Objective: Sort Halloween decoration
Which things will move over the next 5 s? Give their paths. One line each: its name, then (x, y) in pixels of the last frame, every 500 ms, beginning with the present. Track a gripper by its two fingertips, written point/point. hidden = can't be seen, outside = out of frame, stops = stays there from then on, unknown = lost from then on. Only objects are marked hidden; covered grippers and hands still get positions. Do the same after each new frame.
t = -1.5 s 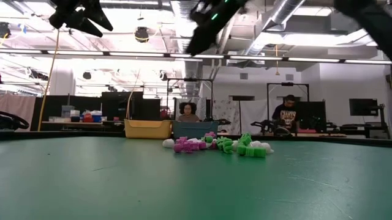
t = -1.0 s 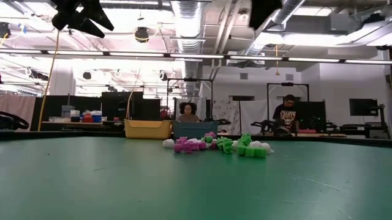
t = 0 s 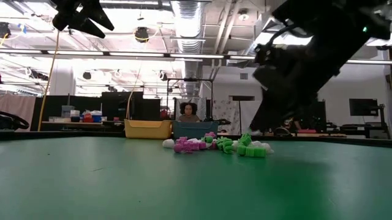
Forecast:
green ridged toy figure: (225, 145) (221, 147) (216, 148) (212, 149) stops
green ridged toy figure: (244, 142) (240, 144) (236, 146) (233, 147) stops
robot's right gripper: (249, 130)/(255, 129) (220, 127)/(226, 129) (236, 116)/(244, 116) (235, 134)/(245, 135) (240, 149)/(250, 149) (242, 151)/(247, 151) (246, 154)/(246, 154) (228, 138)/(230, 138) (229, 138)/(233, 138) (200, 130)/(203, 130) (227, 115)/(230, 114)

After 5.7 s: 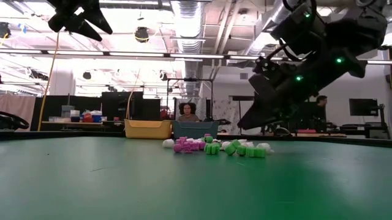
robot's right gripper: (238, 127)/(242, 128) (239, 135)/(245, 135) (234, 147)/(238, 147) (233, 150)/(237, 148) (243, 157)/(247, 154) (233, 148)/(237, 145) (220, 141)/(221, 136) (222, 145)/(220, 141) (226, 157)/(223, 154) (225, 156)/(224, 155) (200, 128)/(200, 128)

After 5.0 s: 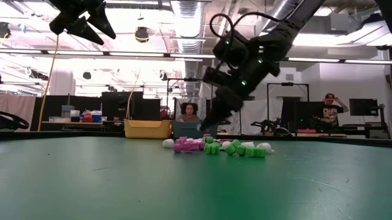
robot's left gripper: (105, 44)/(116, 38) (104, 42)/(115, 36) (98, 35)/(108, 27) stops
robot's right gripper: (200, 128)/(200, 128) (175, 86)/(176, 86) (156, 80)/(158, 81) (149, 102)/(151, 102) (156, 108)/(161, 109) (158, 74)/(163, 77) (237, 35)/(240, 38) (280, 52)/(286, 56) (255, 97)/(264, 101) (254, 140)/(265, 142) (259, 160)/(270, 161)

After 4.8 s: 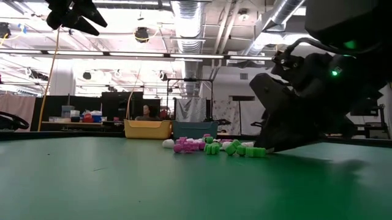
robot's right gripper: (257, 159)/(269, 160) (265, 167)/(270, 167) (263, 162)/(265, 162) (247, 116)/(248, 116) (210, 85)/(211, 85) (182, 76)/(183, 77) (153, 85)/(154, 85) (148, 99)/(149, 99) (160, 112)/(164, 113) (154, 91)/(160, 93) (209, 49)/(213, 51)

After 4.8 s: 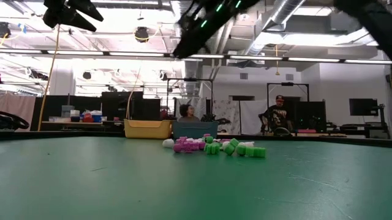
robot's left gripper: (97, 30)/(104, 21) (98, 30)/(104, 19) (101, 25)/(104, 14) (104, 20)/(106, 6) (106, 18)/(108, 3) (105, 20)/(109, 6) (106, 23)/(111, 10) stops
robot's right gripper: (176, 56)/(180, 58) (243, 37)/(247, 40) (259, 54)/(264, 57) (236, 109)/(244, 112) (246, 122)/(252, 127) (245, 131)/(251, 133) (233, 154)/(240, 157) (252, 181)/(258, 182) (240, 170)/(242, 171) (237, 120)/(239, 120) (215, 88)/(217, 89)

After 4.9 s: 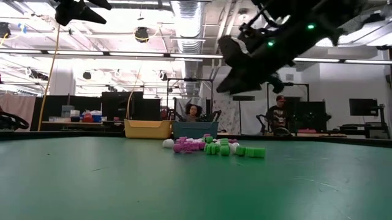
robot's left gripper: (107, 23)/(112, 10) (108, 21)/(113, 8) (108, 20)/(114, 9) (109, 18)/(114, 5) (109, 18)/(114, 5) (109, 19)/(114, 5) (109, 19)/(114, 6) (109, 19)/(112, 5) (109, 17)/(111, 2) (109, 18)/(110, 3) (108, 19)/(109, 5)
robot's right gripper: (219, 91)/(221, 92) (204, 75)/(205, 77) (190, 62)/(191, 63) (156, 80)/(157, 80) (156, 102)/(158, 102) (160, 105)/(164, 106) (177, 91)/(181, 92) (237, 64)/(240, 66) (233, 87)/(241, 91) (242, 136)/(254, 137) (243, 147)/(255, 147)

